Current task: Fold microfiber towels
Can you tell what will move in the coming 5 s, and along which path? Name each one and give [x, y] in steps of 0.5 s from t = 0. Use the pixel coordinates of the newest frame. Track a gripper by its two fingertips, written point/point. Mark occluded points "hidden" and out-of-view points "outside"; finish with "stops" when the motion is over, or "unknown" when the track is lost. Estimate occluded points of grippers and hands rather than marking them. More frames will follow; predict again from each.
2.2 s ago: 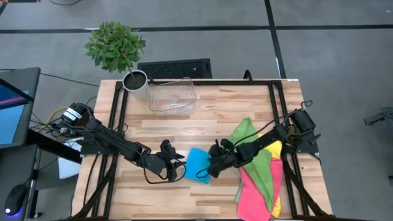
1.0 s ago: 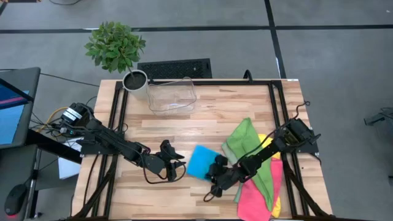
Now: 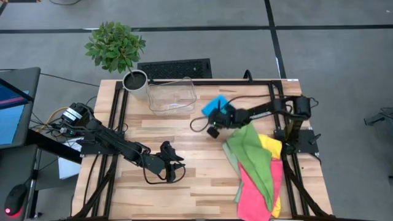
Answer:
blue folded towel: [219, 109] [225, 106] [229, 104] stops
robot's left gripper: [184, 160]/[185, 165] [185, 160]/[186, 164] [187, 157]/[188, 167] [194, 154]/[194, 164] [195, 153]/[195, 162] [199, 146]/[199, 155] [209, 146]/[206, 157] [232, 153]/[228, 162] [235, 142]/[231, 150] [230, 146]/[225, 154] [231, 145]/[227, 152]
robot's right gripper: [217, 121]/[218, 120] [227, 113]/[228, 112] [250, 133]/[256, 126] [256, 147]/[263, 138] [251, 149]/[257, 140] [250, 153]/[251, 152] [252, 175]/[253, 175] [252, 179]/[252, 179] [249, 183]/[249, 182] [248, 184]/[248, 183] [247, 186]/[247, 185]

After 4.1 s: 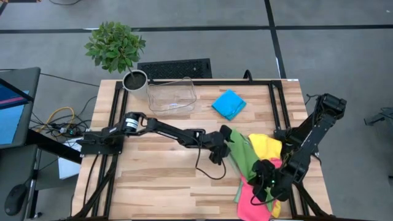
bright green towel: [250, 163] [249, 164] [249, 164] [248, 165] [233, 162] [218, 160] [201, 139] [189, 126] [182, 143] [179, 155] [178, 155]
robot's left gripper: [234, 143]/[230, 151] [231, 145]/[227, 152] [231, 145]/[227, 153] [230, 145]/[228, 150] [225, 150]/[225, 151] [200, 139]/[200, 139] [165, 115]/[165, 115] [157, 113]/[157, 113] [147, 153]/[147, 153] [146, 156]/[146, 156] [149, 152]/[149, 152]
robot's right gripper: [248, 183]/[249, 183] [248, 184]/[248, 183] [246, 186]/[246, 186] [245, 186]/[246, 185] [245, 185]/[245, 184] [232, 170]/[232, 169] [220, 129]/[220, 129] [216, 121]/[216, 120] [206, 166]/[206, 165] [202, 183]/[203, 173] [185, 187]/[185, 178]

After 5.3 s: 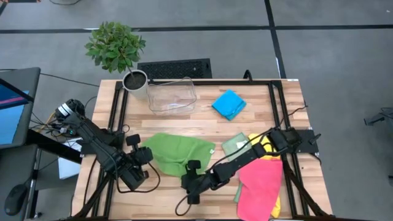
bright green towel: [178, 155] [179, 153] [181, 152] [183, 153] [180, 134] [176, 118] [182, 141] [182, 157] stops
robot's left gripper: [149, 153]/[149, 153] [150, 155]/[150, 155] [149, 157]/[149, 157] [141, 153]/[141, 153] [144, 123]/[144, 123] [137, 109]/[137, 109] [144, 152]/[144, 152] [142, 166]/[142, 166] [142, 151]/[142, 151] [147, 150]/[147, 150] [147, 153]/[147, 153]
robot's right gripper: [182, 187]/[182, 179] [184, 180]/[186, 174] [193, 177]/[193, 177] [211, 161]/[211, 161] [220, 117]/[220, 117] [219, 108]/[219, 108] [221, 159]/[221, 159] [219, 167]/[219, 167] [216, 146]/[216, 146] [218, 152]/[218, 152] [219, 162]/[219, 161]

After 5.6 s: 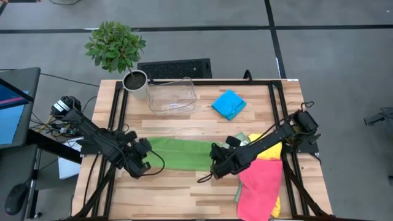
robot's left gripper: [147, 149]/[147, 149] [149, 149]/[149, 149] [150, 147]/[150, 147] [148, 148]/[148, 148] [150, 146]/[151, 148] [153, 146]/[156, 151] [152, 154]/[152, 154] [150, 153]/[150, 153] [150, 148]/[150, 148] [146, 139]/[146, 139] [156, 158]/[156, 158]
robot's right gripper: [218, 154]/[219, 153] [219, 158]/[219, 157] [221, 153]/[221, 153] [219, 148]/[219, 147] [218, 148]/[219, 146] [213, 150]/[215, 146] [202, 155]/[204, 151] [201, 153]/[203, 149] [200, 156]/[201, 153] [201, 159]/[202, 155] [201, 161]/[203, 158]

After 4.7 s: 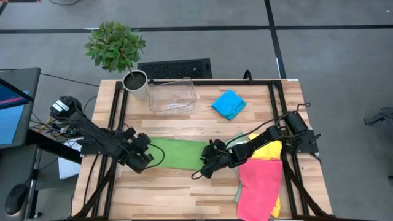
bright green towel: [180, 154] [179, 154] [178, 155] [179, 156] [181, 158] [183, 158] [183, 158] [183, 158] [179, 158] [175, 158] [173, 158]
robot's left gripper: [148, 141]/[148, 141] [152, 160]/[152, 160] [149, 165]/[149, 165] [149, 164]/[149, 164] [149, 165]/[149, 165] [150, 165]/[150, 165] [150, 165]/[150, 165] [150, 165]/[150, 165] [151, 164]/[151, 164] [152, 162]/[152, 162] [154, 161]/[154, 161]
robot's right gripper: [201, 159]/[202, 155] [202, 163]/[203, 159] [203, 164]/[204, 160] [208, 170]/[209, 166] [212, 171]/[213, 167] [214, 178]/[216, 169] [217, 176]/[219, 169] [213, 172]/[214, 170] [195, 166]/[195, 164] [187, 167]/[187, 166] [182, 165]/[182, 164]

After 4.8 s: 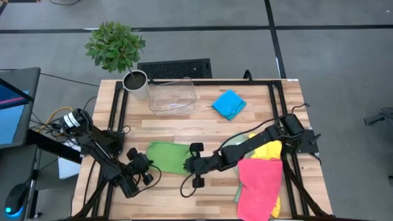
robot's left gripper: [153, 161]/[153, 161] [154, 161]/[154, 161] [155, 163]/[155, 163] [156, 164]/[156, 164] [159, 167]/[159, 167] [160, 166]/[160, 166] [160, 166]/[160, 166] [160, 166]/[160, 166] [160, 166]/[160, 166] [159, 164]/[159, 164] [155, 160]/[155, 160]
robot's right gripper: [183, 166]/[183, 165] [180, 165]/[180, 164] [176, 162]/[176, 154] [175, 167]/[175, 156] [193, 168]/[192, 157] [196, 166]/[195, 156] [196, 161]/[195, 156] [186, 156]/[186, 154] [180, 152]/[179, 146] [173, 176]/[172, 164] [169, 179]/[168, 168]

